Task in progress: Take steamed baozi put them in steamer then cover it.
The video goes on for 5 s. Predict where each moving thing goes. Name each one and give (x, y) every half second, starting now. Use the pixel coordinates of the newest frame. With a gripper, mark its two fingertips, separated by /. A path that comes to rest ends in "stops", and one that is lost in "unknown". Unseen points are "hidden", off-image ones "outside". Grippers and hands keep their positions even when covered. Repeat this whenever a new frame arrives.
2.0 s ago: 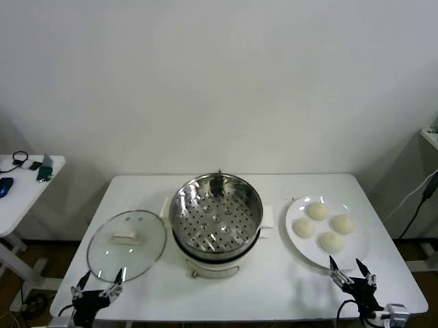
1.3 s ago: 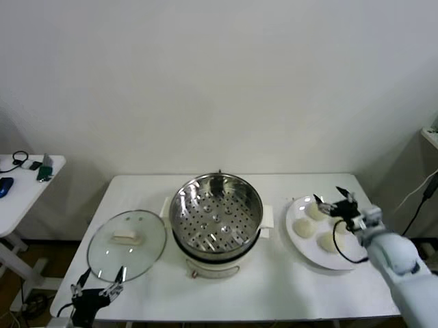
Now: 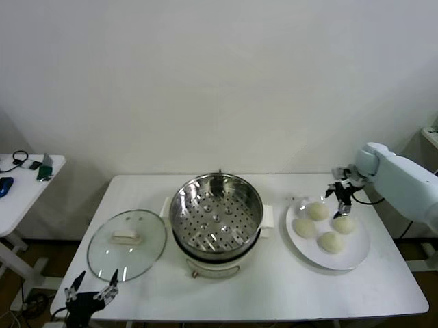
white baozi: (318, 211) (317, 211) (316, 210) (297, 180) (264, 164) (238, 179) (231, 186) (223, 193) (220, 196) stops
robot's left gripper: (84, 273)/(116, 271) (84, 275)/(116, 272) (84, 275)/(116, 273) (83, 274)/(115, 272) (85, 271)/(117, 269) (84, 269)/(116, 266) (83, 270)/(115, 266) (83, 269)/(115, 266) (86, 268)/(118, 265) (86, 265)/(118, 262) (81, 269)/(114, 265)
robot's right gripper: (325, 200)/(332, 220) (317, 200)/(323, 220) (318, 202)/(323, 218) (306, 169)/(314, 185) (245, 159)/(264, 172) (218, 188)/(239, 195) (213, 194)/(232, 199) (213, 189)/(237, 196) (269, 167)/(289, 186) (319, 197)/(328, 222) (312, 212)/(317, 235)

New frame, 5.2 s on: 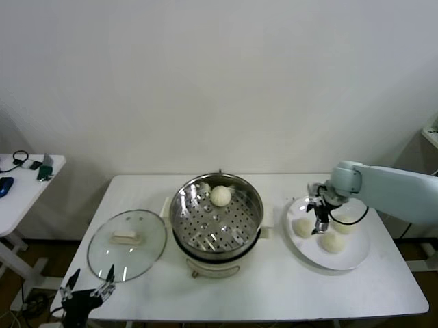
white baozi: (304, 228) (302, 227) (300, 210) (271, 176) (219, 190) (201, 209) (195, 213) stops
robot's right gripper: (308, 214)/(312, 236) (304, 218)/(306, 236) (301, 200)/(304, 216) (263, 165)/(268, 183) (215, 186)/(221, 204) (199, 203)/(204, 221) (194, 200)/(201, 222) (245, 179)/(256, 202) (326, 205)/(336, 229) (334, 221)/(343, 246) (330, 231)/(337, 253)

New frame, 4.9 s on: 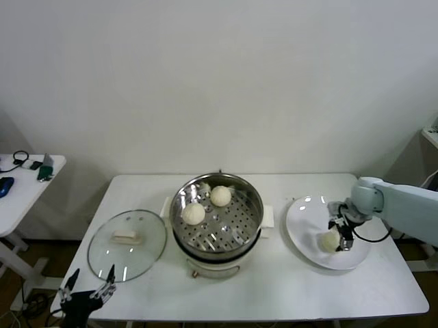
white baozi: (332, 242) (327, 230) (300, 197) (253, 188) (222, 225) (213, 236) stops
robot's right gripper: (331, 230)/(338, 253) (329, 229)/(335, 247) (296, 173)/(309, 190) (231, 185)/(255, 193) (207, 227)/(230, 229) (202, 236)/(227, 238) (231, 199)/(259, 207) (318, 177)/(337, 197) (343, 199)/(357, 221) (342, 211)/(353, 232) (342, 214)/(351, 232)

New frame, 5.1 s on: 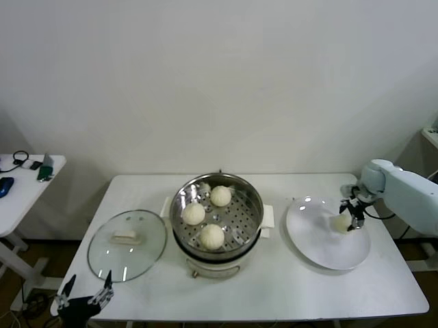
white baozi: (342, 223) (339, 207) (301, 178) (263, 190) (235, 210) (235, 216) stops
robot's left gripper: (74, 277)/(109, 272) (76, 275)/(111, 270) (78, 268)/(112, 264) (76, 265)/(111, 261) (74, 266)/(109, 262) (74, 266)/(108, 262) (73, 264)/(108, 260) (80, 247)/(114, 244) (76, 233)/(111, 232) (72, 231)/(108, 232) (64, 239)/(96, 247)
robot's right gripper: (342, 214)/(350, 232) (340, 202)/(347, 219) (302, 164)/(311, 183) (248, 180)/(256, 201) (235, 201)/(243, 222) (235, 203)/(243, 225) (240, 166)/(245, 192) (269, 135)/(255, 155) (319, 147)/(297, 160) (357, 209)/(332, 215) (365, 242)/(338, 243)

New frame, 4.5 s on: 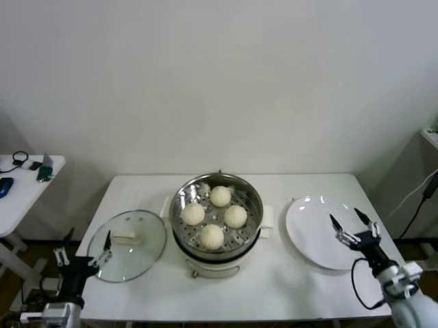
glass lid with cream handle: (127, 246) (127, 246) (127, 246) (127, 246) (127, 246) (126, 246) (125, 245) (113, 234) (96, 216) (137, 209) (178, 202)
robot's left gripper: (72, 231)/(108, 232) (64, 239)/(96, 247) (89, 236)/(105, 249) (111, 233)/(119, 246) (116, 224)/(122, 238) (119, 223)/(124, 234) (121, 228)/(122, 232) (118, 226)/(118, 227) (90, 202)/(92, 203) (105, 173)/(106, 175) (163, 175)/(164, 176)
robot's right gripper: (357, 209)/(332, 215) (365, 242)/(338, 243) (361, 255)/(334, 255) (362, 260)/(334, 259) (364, 262)/(335, 261) (363, 261)/(334, 260) (362, 262)/(333, 260) (362, 262)/(333, 260) (363, 262)/(334, 261) (364, 258)/(334, 257) (362, 255)/(333, 253)

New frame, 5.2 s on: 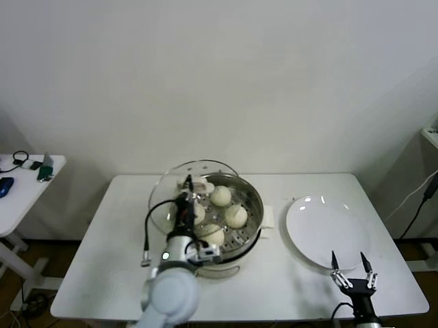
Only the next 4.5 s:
glass lid with cream handle: (194, 200) (229, 204) (223, 210) (217, 213) stops
robot's left gripper: (183, 177)/(184, 178) (219, 181)/(220, 183) (220, 187)/(221, 189) (215, 190)/(215, 192) (212, 192)/(212, 194) (213, 189)/(215, 198) (204, 187)/(213, 206) (165, 194)/(190, 210) (107, 226)/(138, 232) (105, 254)/(135, 255)
robot's right gripper: (363, 254)/(334, 252) (367, 257)/(337, 255) (368, 258)/(339, 255) (368, 258)/(339, 255) (369, 259)/(339, 256) (367, 258)/(338, 255) (367, 258)/(337, 255) (360, 253)/(331, 250) (355, 252)/(326, 249) (355, 251)/(327, 249)

